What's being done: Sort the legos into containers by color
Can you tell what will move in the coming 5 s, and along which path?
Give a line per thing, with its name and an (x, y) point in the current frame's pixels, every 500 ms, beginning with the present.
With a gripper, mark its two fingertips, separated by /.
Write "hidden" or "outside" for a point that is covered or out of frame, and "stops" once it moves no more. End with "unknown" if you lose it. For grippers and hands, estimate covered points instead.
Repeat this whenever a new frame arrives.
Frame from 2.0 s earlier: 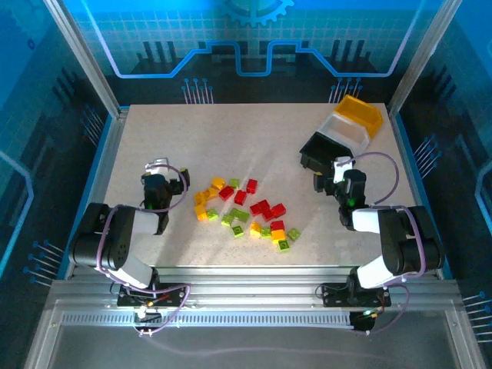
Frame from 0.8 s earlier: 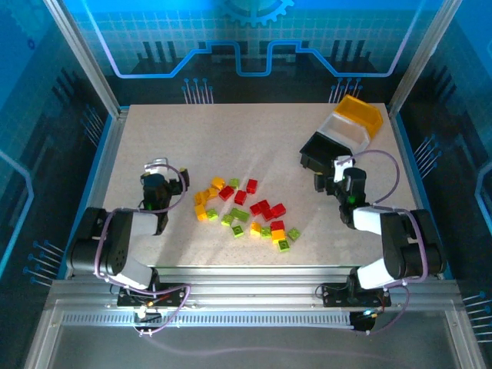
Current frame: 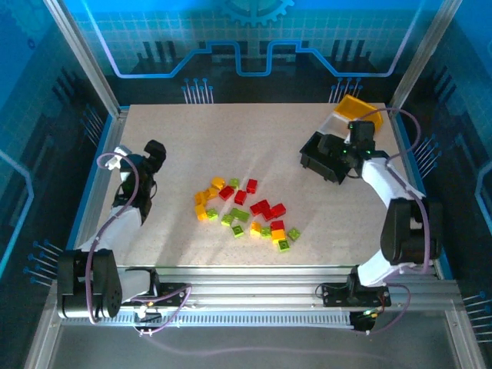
black, white and yellow three-bin tray: (342, 138) (342, 138) (326, 145) (310, 152) (307, 153) (304, 153) (301, 154) (284, 155) (266, 156) (255, 157) (254, 157)
robot's left gripper: (141, 165)/(154, 144) (169, 163)/(180, 146) (185, 170)/(197, 154) (214, 165)/(227, 154) (252, 161)/(268, 156) (258, 165)/(268, 163) (253, 156)/(255, 156) (223, 143)/(225, 142) (207, 152)/(208, 152) (205, 156)/(206, 156) (199, 153)/(214, 151)
robot's right gripper: (325, 144)/(349, 153) (294, 150)/(317, 156) (251, 143)/(273, 150) (256, 134)/(279, 144) (305, 158)/(327, 173) (312, 159)/(334, 174) (317, 161)/(339, 176) (319, 162)/(342, 177) (318, 161)/(340, 176) (316, 164)/(338, 179) (304, 175)/(327, 187)

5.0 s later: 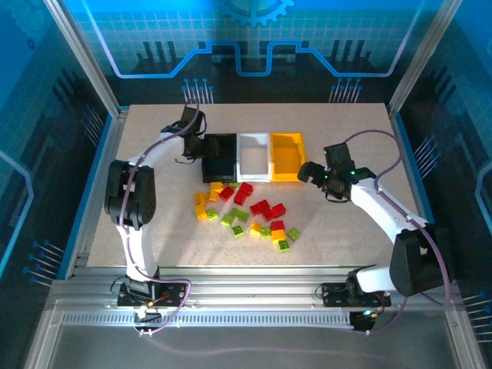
robot's left gripper: (199, 153)/(214, 151) (218, 163)/(239, 154) (218, 172)/(238, 163) (216, 173)/(236, 164) (196, 174)/(215, 160) (201, 176)/(220, 162) (201, 178)/(220, 164) (205, 181)/(225, 169) (204, 188)/(223, 176) stops
robot's right gripper: (304, 175)/(328, 186) (293, 164)/(317, 173) (282, 172)/(306, 181) (282, 171)/(307, 179) (297, 172)/(319, 178) (300, 167)/(309, 168) (297, 162)/(307, 163) (274, 182)/(298, 181) (273, 208)/(292, 205) (278, 208)/(290, 207) (283, 174)/(292, 174)

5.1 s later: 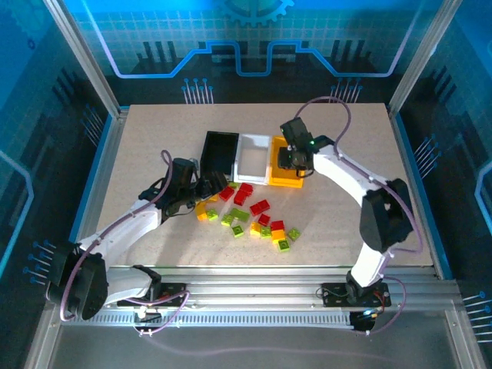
yellow lego brick: (201, 212) (201, 212) (202, 212) (204, 211) hidden hidden hidden (217, 161) stops
green lego brick: (212, 214) (212, 214) (214, 213) (219, 209) (227, 205) stops
robot's left gripper: (203, 194)/(224, 182) (188, 200)/(211, 188) (190, 218)/(208, 210) (198, 210)/(206, 206) (195, 196)/(202, 193) (206, 155)/(213, 152) (207, 157)/(226, 149) (206, 188)/(230, 180) (196, 202)/(219, 193) stops
robot's right gripper: (284, 162)/(293, 162) (278, 150)/(296, 152) (282, 164)/(300, 166) (283, 162)/(301, 165) (284, 166)/(302, 169) (288, 178)/(306, 181) (278, 201)/(297, 201) (270, 221)/(290, 218) (278, 242)/(298, 237) (279, 251)/(295, 247) (282, 247)/(291, 244)

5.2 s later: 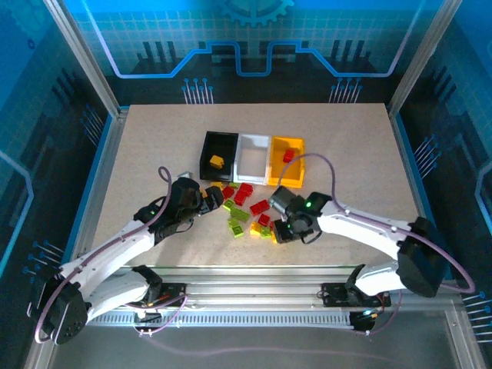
robot's left gripper: (194, 204)/(218, 194) (192, 206)/(216, 196) (189, 213)/(214, 204) (187, 199)/(203, 190) (187, 200)/(199, 194) (188, 196)/(196, 192) (207, 155)/(215, 151) (212, 153)/(227, 147) (209, 169)/(233, 160) (196, 198)/(219, 188) (194, 199)/(217, 189)
robot's right gripper: (281, 236)/(290, 233) (249, 159)/(258, 158) (242, 156)/(257, 154) (246, 156)/(263, 154) (254, 159)/(271, 158) (263, 159)/(279, 159) (272, 170)/(288, 172) (280, 191)/(298, 192) (277, 212)/(297, 212) (293, 236)/(310, 234) (287, 233)/(303, 231)

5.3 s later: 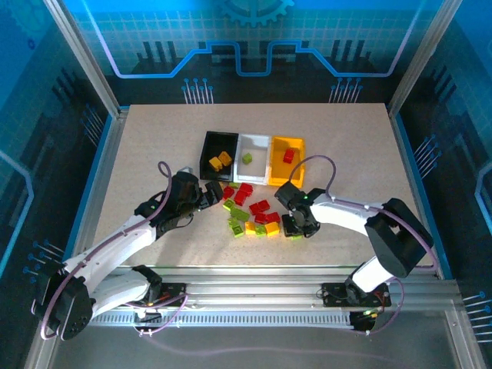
green lego brick: (295, 234) (294, 216) hidden (257, 160) (257, 160) (257, 160) (257, 160) hidden hidden (257, 155) hidden
green lego brick: (233, 222) (233, 222) (233, 222) (233, 222) hidden hidden hidden (256, 166) (258, 171) stops
robot's left gripper: (194, 200)/(217, 190) (192, 205)/(215, 195) (196, 211)/(220, 202) (212, 215)/(233, 212) (226, 221)/(238, 221) (224, 214)/(231, 213) (247, 158)/(253, 157) (247, 157)/(265, 154) (232, 166)/(258, 162) (203, 206)/(228, 200) (191, 222)/(216, 215)
robot's right gripper: (290, 231)/(300, 230) (269, 177)/(277, 176) (248, 156)/(258, 155) (247, 155)/(266, 153) (259, 157)/(277, 157) (269, 158)/(288, 159) (284, 185)/(303, 186) (280, 209)/(300, 209) (268, 230)/(287, 227) (273, 226)/(283, 223) (243, 173)/(252, 171)

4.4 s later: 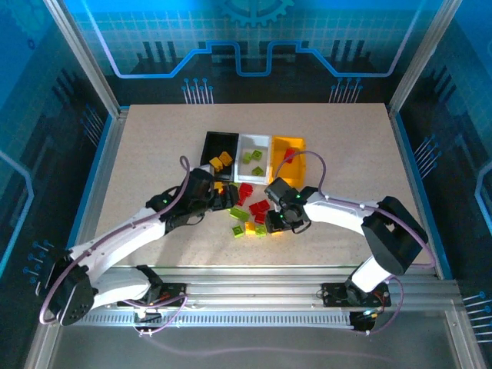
yellow lego brick: (276, 228) hidden hidden (214, 153) (214, 153) (214, 153) (214, 153) (214, 153) (214, 153) (214, 153) hidden
robot's left gripper: (209, 198)/(234, 193) (193, 220)/(218, 213) (190, 224)/(215, 217) (193, 226)/(216, 219) (221, 220)/(240, 220) (225, 230)/(242, 233) (224, 227)/(242, 230) (225, 219)/(234, 222) (240, 183)/(248, 182) (253, 163)/(260, 162) (252, 164)/(269, 160)
robot's right gripper: (271, 226)/(283, 224) (259, 194)/(269, 192) (218, 150)/(227, 148) (210, 144)/(228, 142) (242, 158)/(260, 157) (260, 166)/(279, 166) (261, 165)/(280, 165) (263, 165)/(281, 165) (272, 170)/(290, 171) (282, 186)/(300, 188) (276, 202)/(295, 202)

